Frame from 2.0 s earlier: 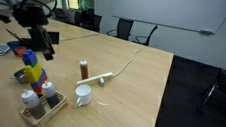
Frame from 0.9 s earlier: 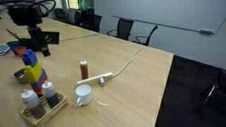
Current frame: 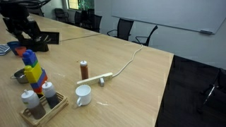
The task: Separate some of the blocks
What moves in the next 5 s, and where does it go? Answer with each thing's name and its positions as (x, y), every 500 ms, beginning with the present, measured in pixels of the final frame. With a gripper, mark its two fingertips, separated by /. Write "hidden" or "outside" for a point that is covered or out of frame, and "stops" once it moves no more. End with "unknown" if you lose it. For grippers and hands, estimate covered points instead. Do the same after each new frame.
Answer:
gripper: (38, 46)/(24, 43) (37, 47)/(22, 45) (39, 54)/(23, 53) (39, 55)/(21, 53) (40, 58)/(21, 57) (43, 60)/(25, 59) (40, 60)/(30, 60) (38, 60)/(30, 60) (37, 60)/(29, 60) (37, 60)/(30, 59) (37, 57)/(30, 57)

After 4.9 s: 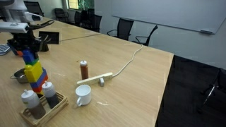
blue and green toy blocks: (30, 57) (30, 53) (29, 48) (21, 46) (18, 55) (21, 64) (16, 63) (11, 63) (4, 69) (6, 78) (7, 84)
gripper: (37, 58)/(30, 58) (37, 55)/(30, 55) (38, 48)/(31, 48) (27, 47)/(20, 47) (27, 58)/(19, 58) (29, 63)/(22, 63) (29, 63)/(22, 63) (18, 63)/(11, 63) (9, 70)/(2, 70) (15, 78)/(10, 77) (9, 85)/(5, 83)

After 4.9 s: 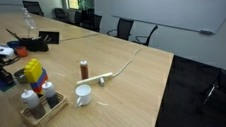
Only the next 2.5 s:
blue and green toy blocks: (6, 84) (9, 85) (12, 86) (13, 87) stops
gripper: (11, 84)/(7, 82) (13, 88)/(9, 86) (19, 86)/(13, 85) (21, 81)/(10, 77) (15, 63)/(4, 60) (15, 63)/(4, 60)

